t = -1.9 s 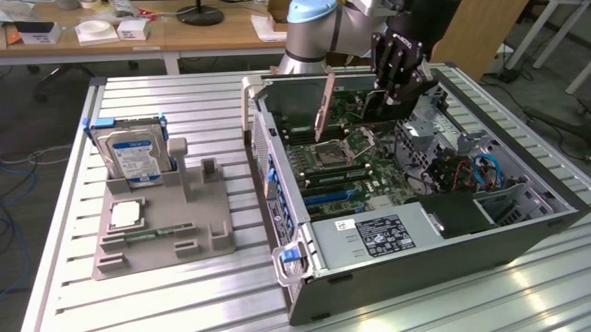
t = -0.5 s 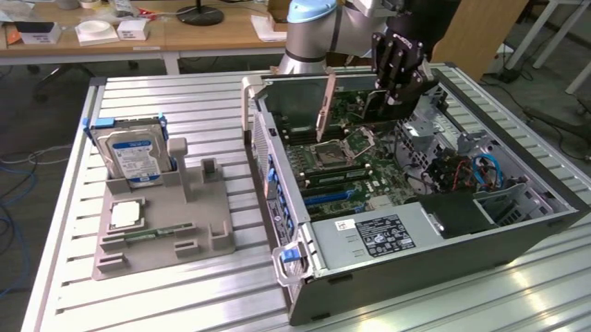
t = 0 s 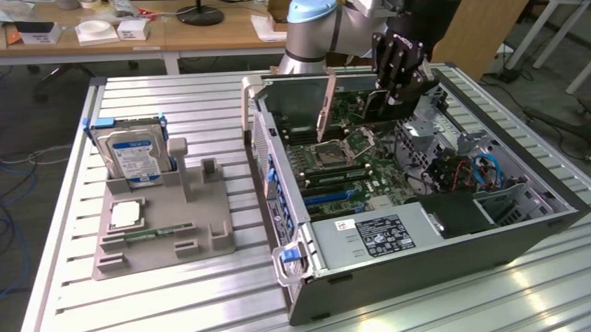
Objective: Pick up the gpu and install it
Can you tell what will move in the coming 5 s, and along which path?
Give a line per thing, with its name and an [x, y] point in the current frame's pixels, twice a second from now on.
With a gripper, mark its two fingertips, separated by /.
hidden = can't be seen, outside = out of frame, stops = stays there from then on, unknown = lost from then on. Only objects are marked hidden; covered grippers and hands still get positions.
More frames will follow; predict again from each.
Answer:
graphics card with metal bracket: [368, 107] [369, 107] [369, 107] [369, 108] [368, 111] [367, 114] [366, 117] [365, 120] [364, 123] [362, 126] [361, 129]
gripper: [379, 107]/[384, 114] [380, 107]/[385, 114] [380, 107]/[385, 114] [379, 108]/[385, 115] [379, 110]/[384, 117] [378, 112]/[383, 119] [377, 115]/[382, 122] [376, 118]/[381, 125] [375, 121]/[380, 128] [374, 124]/[379, 131] [373, 128]/[378, 135]

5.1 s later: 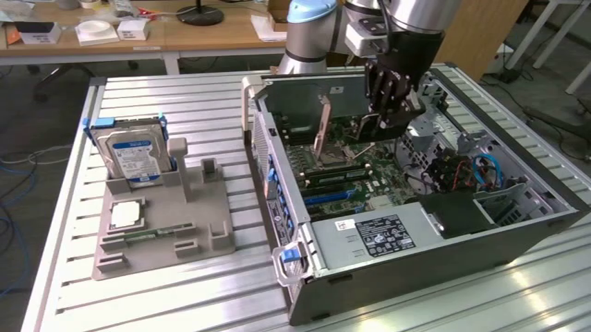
graphics card with metal bracket: [361, 130] [360, 133] [359, 137] [357, 139] [355, 141] [355, 143] [355, 145] [356, 146] [355, 148] [351, 151] [349, 153]
gripper: [372, 129]/[377, 135] [371, 132]/[376, 139] [370, 135]/[375, 142] [367, 136]/[371, 143] [366, 139]/[370, 146] [365, 141]/[370, 148] [366, 143]/[371, 150] [367, 145]/[371, 152] [367, 147]/[372, 154] [363, 149]/[368, 156] [361, 151]/[366, 158]

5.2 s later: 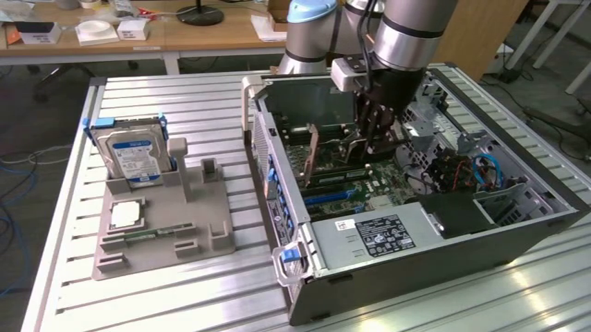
graphics card with metal bracket: [349, 154] [348, 156] [346, 159] [344, 162] [341, 165] [339, 169] [337, 172] [334, 175] [332, 178] [330, 180] [329, 182]
gripper: [361, 152]/[366, 159] [360, 155]/[365, 162] [359, 158]/[363, 165] [356, 161]/[360, 168] [351, 165]/[355, 172] [349, 168]/[353, 175] [349, 171]/[353, 178] [347, 174]/[350, 182] [343, 176]/[347, 184] [342, 178]/[346, 185] [341, 181]/[344, 188]

